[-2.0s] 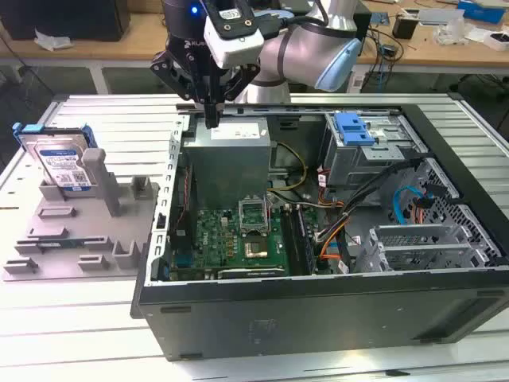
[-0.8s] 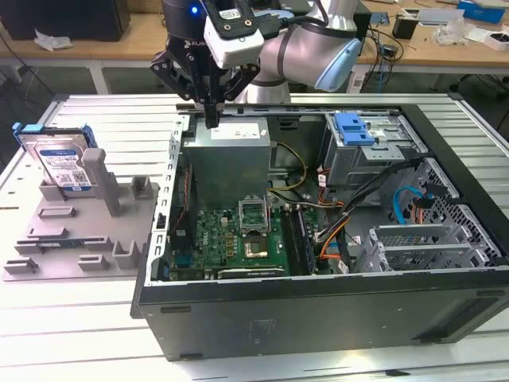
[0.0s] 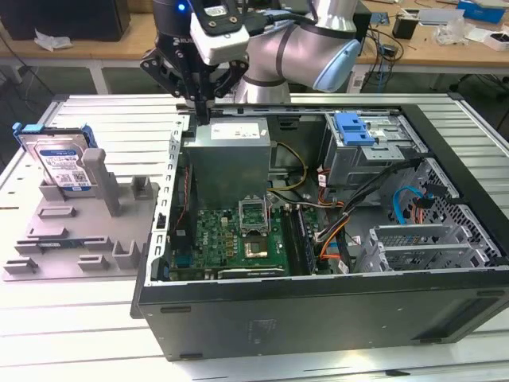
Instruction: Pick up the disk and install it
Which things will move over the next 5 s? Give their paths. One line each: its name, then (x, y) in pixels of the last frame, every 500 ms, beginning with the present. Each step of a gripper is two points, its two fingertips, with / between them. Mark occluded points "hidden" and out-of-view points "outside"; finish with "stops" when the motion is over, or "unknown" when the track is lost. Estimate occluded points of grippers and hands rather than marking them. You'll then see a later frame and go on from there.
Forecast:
gripper: (200, 122)/(200, 122) (186, 119)/(185, 119) (172, 116)/(172, 116) (159, 114)/(159, 114) (149, 112)/(149, 112) (140, 110)/(140, 110) (127, 108)/(126, 108) (114, 107)/(113, 107) (95, 106)/(94, 106) (82, 106)/(82, 106) (68, 105)/(68, 105)

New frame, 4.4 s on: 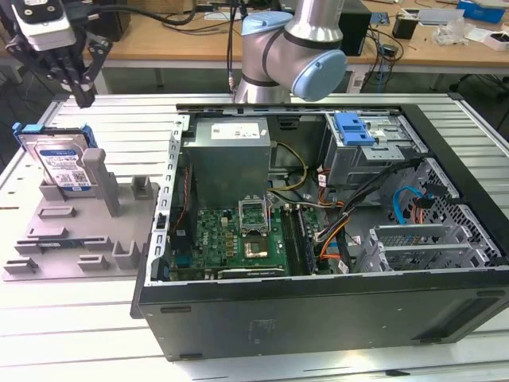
gripper: (84, 106)/(84, 106) (71, 105)/(71, 105) (59, 105)/(59, 105) (49, 104)/(49, 104) (38, 102)/(37, 102) stops

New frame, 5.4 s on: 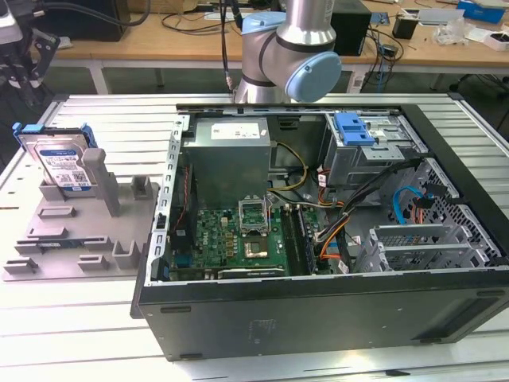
gripper: (36, 103)/(36, 103) (36, 103)/(33, 103) (43, 102)/(23, 105) (44, 101)/(19, 107) (42, 101)/(18, 108) (41, 101)/(18, 109) (39, 101)/(17, 110) stops

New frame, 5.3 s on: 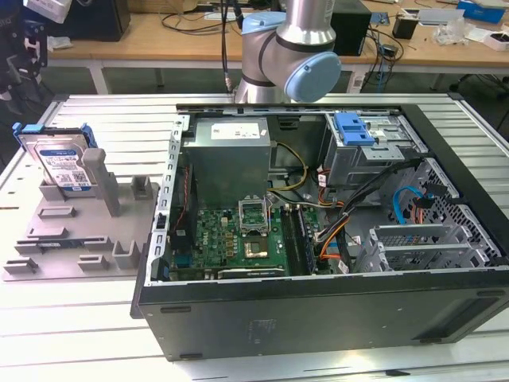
gripper: (36, 103)/(19, 114) (35, 104)/(21, 115) (35, 103)/(23, 115) (36, 101)/(26, 113) (37, 102)/(28, 114) (38, 103)/(30, 115) (38, 104)/(30, 115) (38, 104)/(30, 115) (34, 104)/(26, 115) stops

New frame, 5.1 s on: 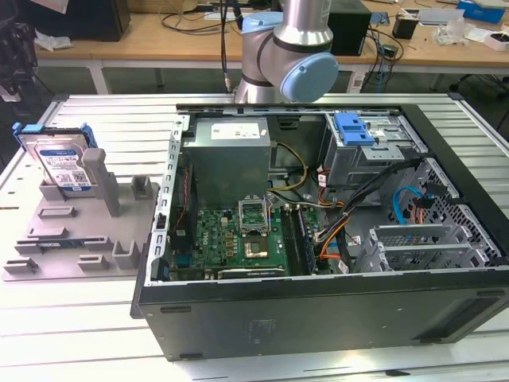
gripper: (33, 104)/(25, 116) (33, 105)/(25, 117) (33, 106)/(25, 118) (33, 107)/(25, 119) (32, 109)/(25, 121) (33, 112)/(26, 123) (34, 114)/(27, 126) (35, 117)/(29, 129) (36, 118)/(29, 130) stops

